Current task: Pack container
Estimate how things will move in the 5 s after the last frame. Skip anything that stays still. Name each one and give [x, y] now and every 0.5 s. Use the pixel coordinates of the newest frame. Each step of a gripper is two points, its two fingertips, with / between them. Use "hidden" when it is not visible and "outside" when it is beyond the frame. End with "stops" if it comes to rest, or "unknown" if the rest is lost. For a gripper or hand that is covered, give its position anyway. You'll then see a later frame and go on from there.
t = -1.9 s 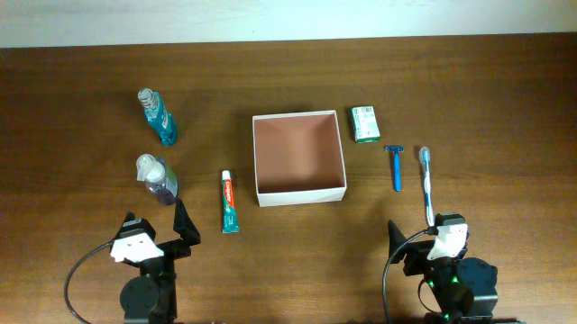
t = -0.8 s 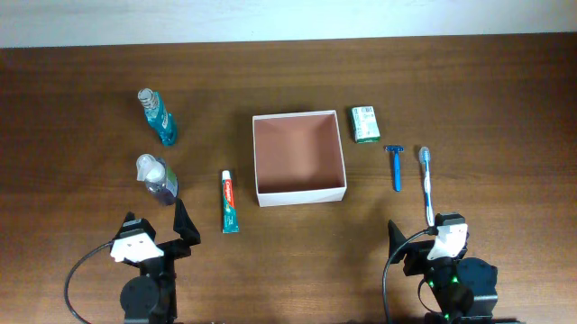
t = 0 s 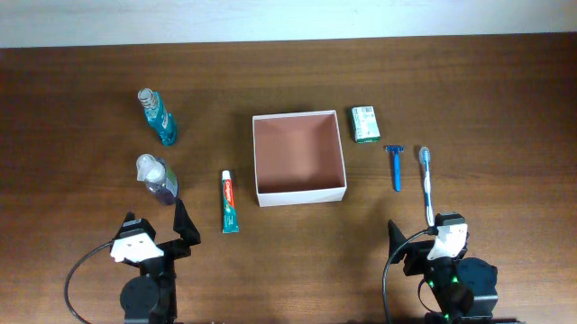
robot's left gripper: [133, 214]/[178, 201] [133, 214]/[178, 201] [151, 196]/[197, 197] [132, 167]/[188, 170] [145, 131]/[196, 132] [125, 144]/[171, 133] [127, 162]/[170, 147] [136, 173]/[177, 158] [136, 177]/[177, 162] [144, 177]/[172, 167] [150, 173]/[165, 167]

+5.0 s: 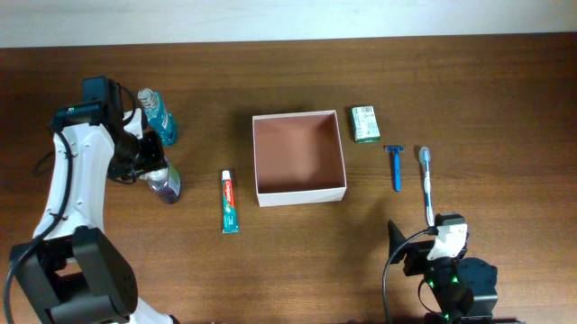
clear pump bottle with purple soap: [161, 178] [161, 174] [161, 174] [161, 174] [161, 175] [160, 176] [160, 177] [161, 179] [162, 177] [166, 172] [172, 155]
robot's left gripper: [150, 173]/[165, 167] [147, 168]/[166, 161] [147, 167]/[165, 161] [142, 159]/[161, 152] [143, 163]/[161, 156] [143, 167]/[165, 159] [147, 168]/[163, 163] [149, 170]/[161, 166] [151, 168]/[163, 163] [156, 164]/[168, 159] [157, 145]/[168, 140]

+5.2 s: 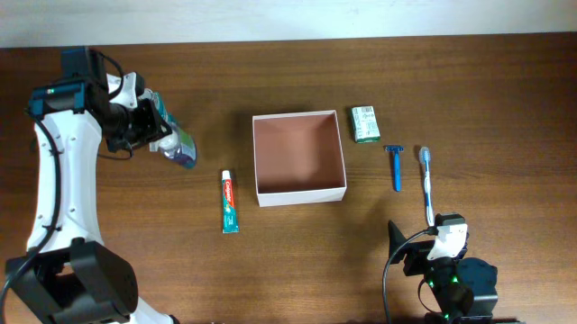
clear pump bottle with purple soap: [175, 145] [201, 123] [228, 102] [250, 113] [272, 125] [272, 131] [272, 132] [270, 134] stops
robot's left gripper: [160, 136]/[171, 131] [188, 107]/[200, 104] [214, 92]/[226, 92] [260, 101]/[273, 103] [268, 105]/[281, 107] [269, 109]/[282, 110] stops

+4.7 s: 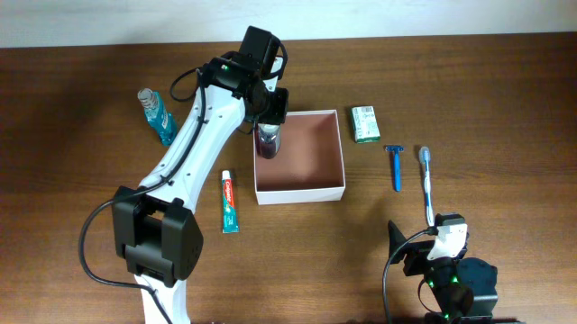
robot's left gripper: [266, 112]/[279, 114] [266, 112]/[278, 113] [263, 111]/[276, 113] [261, 109]/[278, 110] [258, 97]/[278, 99] [215, 68]/[242, 67] [142, 82]/[169, 75] [129, 83]/[159, 74] [142, 100]/[170, 92] [143, 110]/[170, 102] [143, 113]/[170, 105]

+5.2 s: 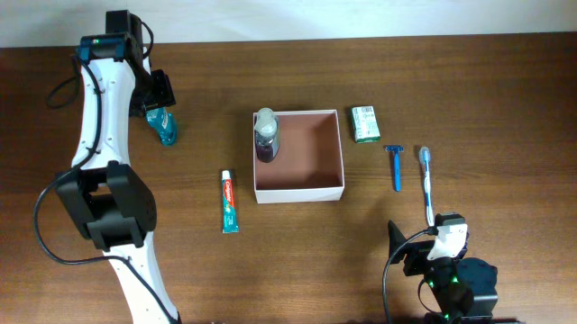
teal mouthwash bottle: [159, 117] [159, 117] [159, 117] [159, 117] [160, 119] [160, 118] [158, 114] [174, 98] [204, 73] [241, 58] [299, 80]
robot's left gripper: [143, 113]/[170, 105] [145, 116]/[172, 109] [147, 114]/[173, 107] [149, 111]/[170, 105] [151, 113]/[168, 109] [152, 115]/[167, 111] [152, 115]/[167, 111] [146, 87]/[161, 82] [157, 54]/[173, 49] [235, 48]/[253, 48] [289, 70]/[306, 74]

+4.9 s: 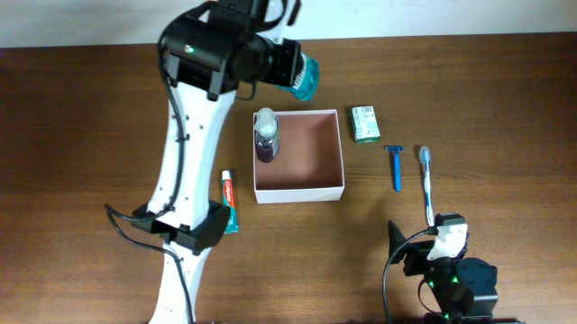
teal mouthwash bottle: [298, 76] [304, 96] [301, 112] [298, 129] [295, 127] [294, 128] [293, 130] stops
robot's left gripper: [285, 65]/[303, 68] [294, 83]/[311, 87] [292, 100]/[309, 104] [292, 114]/[307, 118] [289, 110]/[304, 115] [288, 109]/[303, 113] [287, 116]/[302, 121] [288, 116]/[303, 120] [287, 118]/[302, 123] stops

